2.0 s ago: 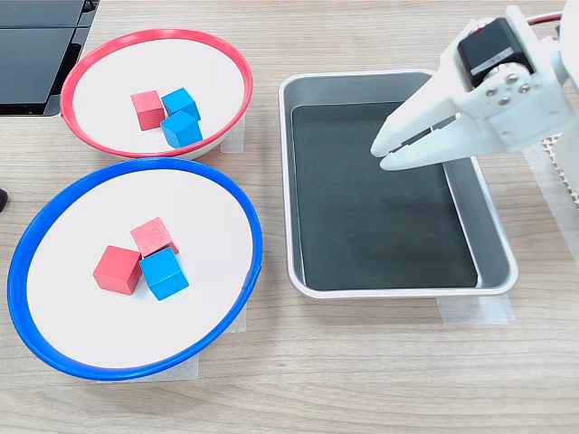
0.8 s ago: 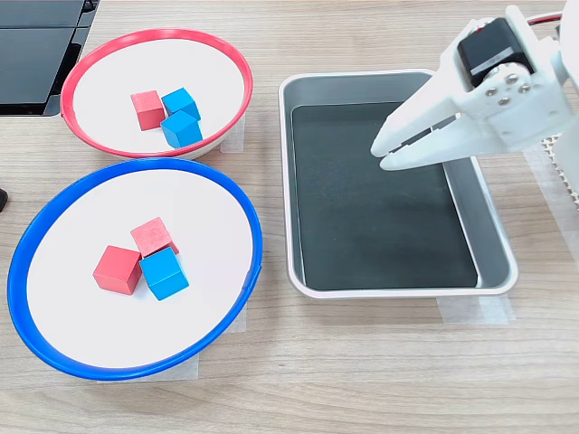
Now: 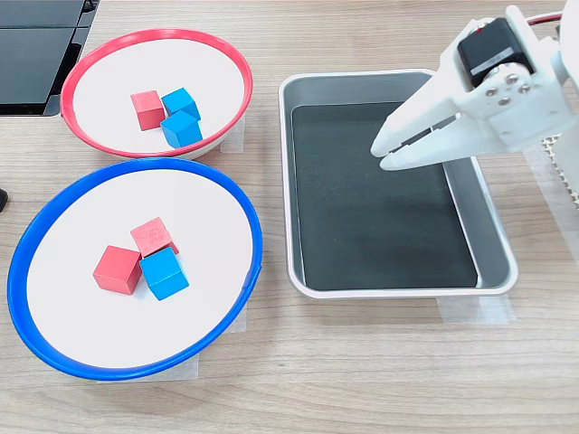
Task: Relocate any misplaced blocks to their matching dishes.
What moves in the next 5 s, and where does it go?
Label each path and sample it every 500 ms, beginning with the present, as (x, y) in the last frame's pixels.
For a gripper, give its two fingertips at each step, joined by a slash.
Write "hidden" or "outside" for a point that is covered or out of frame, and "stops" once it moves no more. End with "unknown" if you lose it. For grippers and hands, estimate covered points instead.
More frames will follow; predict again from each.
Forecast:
gripper: (395, 130)/(395, 130) (395, 130)/(395, 130) (399, 128)/(399, 128) (363, 50)/(363, 50) (255, 72)/(255, 72) (191, 163)/(176, 168) (179, 227)/(154, 239) (184, 217)/(157, 229) (166, 223)/(136, 238) (131, 214)/(105, 239) (123, 215)/(103, 242)

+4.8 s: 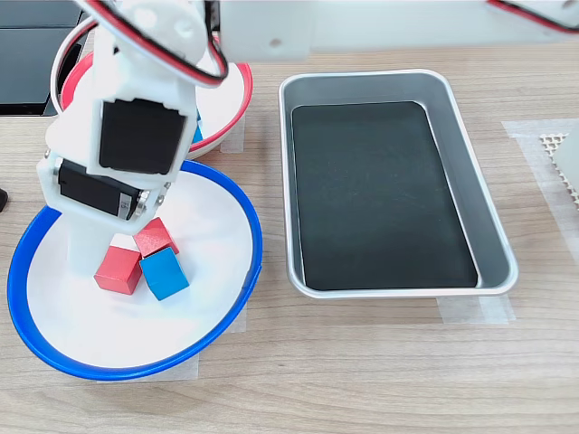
red cube: (118, 269) (118, 269) (120, 270) (125, 267) (99, 182) (113, 52) (125, 59) (138, 66) (144, 83) (148, 99) (148, 99)
light red cube: (155, 240) (155, 240) (171, 246) (173, 246) (177, 245) stops
red cube: hidden hidden hidden hidden hidden (148, 110) (148, 110) (148, 110) (152, 116) (157, 121) (157, 121)
gripper: (129, 215)/(108, 242) (127, 230)/(109, 259) (140, 247)/(125, 275) (143, 245)/(143, 247) (110, 170)/(109, 170) (126, 51)/(125, 51) (142, 47)/(141, 47) (149, 64)/(146, 64) (144, 59)/(125, 63) (195, 66)/(178, 76) (182, 88)/(161, 102)

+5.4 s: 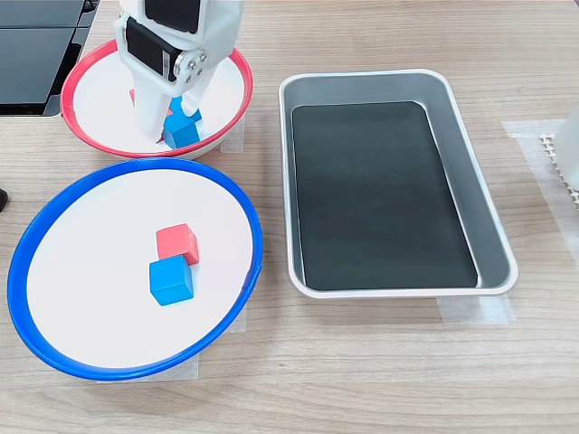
blue cube: (180, 130) (182, 131) (184, 131) (185, 131) (150, 129) (111, 177) (108, 249) (128, 273) stops
gripper: (192, 113)/(172, 127) (196, 119)/(177, 134) (197, 117)/(182, 128) (195, 122)/(194, 123) (149, 96)/(148, 96) (122, 174)/(121, 175) (120, 233)/(110, 240) (143, 217)/(105, 243) (177, 165)/(140, 182) (193, 185)/(158, 193) (209, 202)/(177, 209)

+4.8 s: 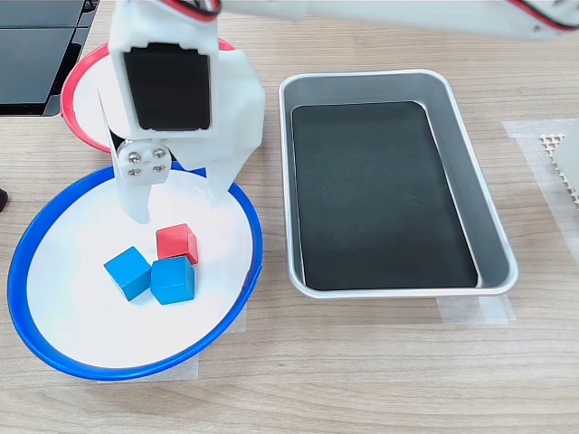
light red cube: (177, 245) (177, 245) (177, 245) (178, 245) (183, 242) (181, 241) (143, 199) (148, 156) (153, 113) (165, 123) (173, 131)
gripper: (207, 199)/(175, 206) (207, 205)/(175, 212) (203, 212)/(172, 219) (205, 228)/(178, 235) (204, 235)/(194, 238) (202, 235)/(201, 235) (166, 198)/(165, 199) (155, 136)/(154, 137) (170, 117)/(169, 118) (185, 113)/(185, 114) (187, 129)/(181, 133)

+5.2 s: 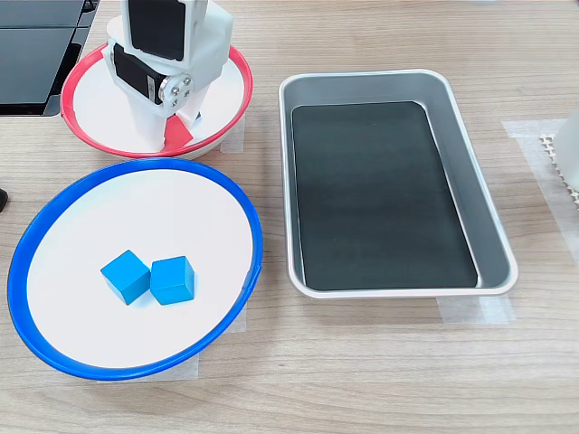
gripper: (186, 128)/(175, 135) (179, 105)/(161, 119) (185, 83)/(176, 100) (177, 85)/(176, 104) (184, 72)/(187, 88) (190, 77)/(195, 97) (182, 73)/(192, 94) (179, 62)/(196, 84) (176, 58)/(195, 81) (193, 70)/(210, 91) (182, 66)/(198, 87)

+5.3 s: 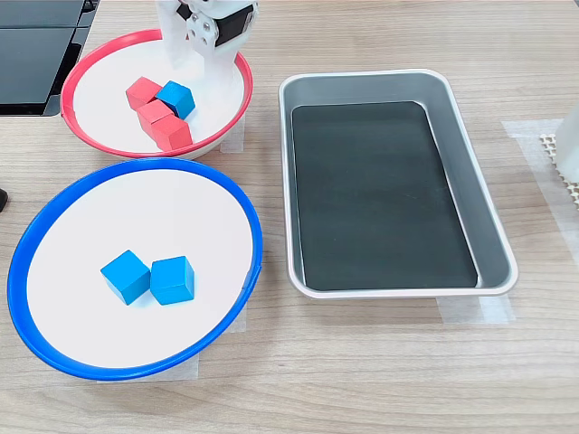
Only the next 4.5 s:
blue cube: (175, 99) (174, 99) (172, 99) (171, 98) (171, 97) (171, 95) (157, 125) (138, 162) (139, 201) (145, 228)
gripper: (181, 66)/(197, 87) (172, 70)/(187, 90) (171, 77)/(186, 96) (166, 83)/(181, 101) (170, 90)/(180, 101) (173, 90)/(174, 90) (145, 70)/(145, 70) (129, 110)/(129, 110) (148, 191)/(148, 191) (152, 204)/(153, 218)

